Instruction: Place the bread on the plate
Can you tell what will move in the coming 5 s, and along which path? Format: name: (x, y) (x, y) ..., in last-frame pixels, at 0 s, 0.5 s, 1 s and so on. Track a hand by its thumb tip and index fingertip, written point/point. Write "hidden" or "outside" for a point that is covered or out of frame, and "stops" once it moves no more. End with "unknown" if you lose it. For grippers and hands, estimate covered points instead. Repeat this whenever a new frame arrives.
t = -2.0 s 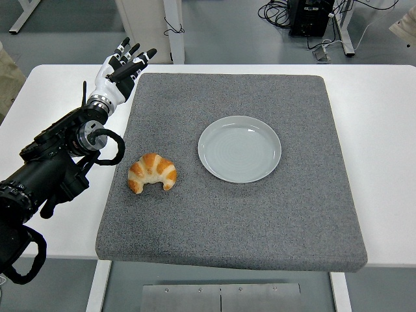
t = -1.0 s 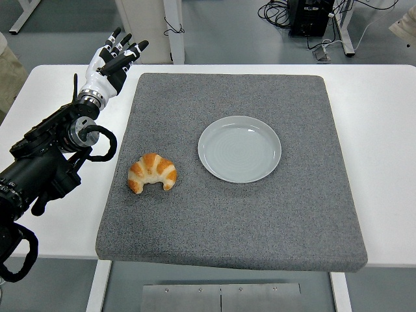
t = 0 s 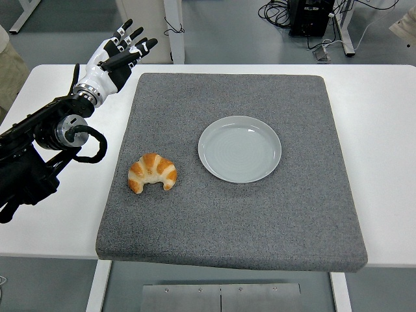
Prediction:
croissant: (152, 172) (152, 172) (152, 172) (152, 172) (152, 172) (152, 172) (152, 172) (153, 172) (152, 172) (152, 163) (147, 140)
white and black robot hand: (156, 41)/(131, 21) (170, 66)/(146, 29) (172, 91)/(155, 35) (160, 138)/(159, 74) (150, 172)/(161, 111) (149, 188)/(165, 128) (156, 189)/(169, 132) (161, 186)/(170, 131) (156, 188)/(166, 131) (156, 177)/(165, 144) (150, 153)/(160, 126)

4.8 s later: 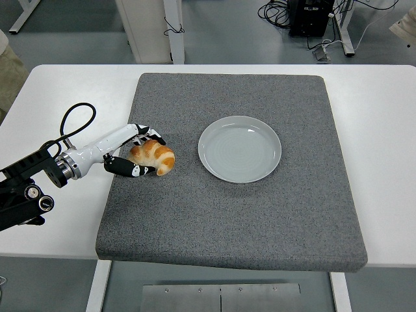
croissant: (151, 157) (141, 117) (142, 74) (155, 49) (177, 30) (227, 41) (261, 77) (261, 108) (264, 137) (250, 144) (244, 147)
white and black robot hand: (154, 170)/(164, 144) (145, 130)/(154, 103) (146, 89)/(156, 60) (159, 65)/(171, 33) (179, 46)/(194, 13) (228, 57)/(246, 26) (259, 91)/(279, 65) (259, 120)/(277, 98) (262, 147)/(280, 127) (249, 155)/(266, 135) (244, 157)/(259, 138)

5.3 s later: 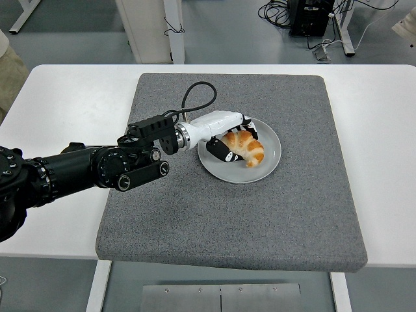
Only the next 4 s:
white and black robot hand: (242, 158)/(257, 138) (240, 152)/(255, 128) (239, 147)/(263, 92) (246, 116)/(265, 51) (235, 71)/(233, 11) (200, 40)/(177, 0) (170, 35)/(139, 4) (150, 46)/(119, 17) (140, 54)/(109, 29)

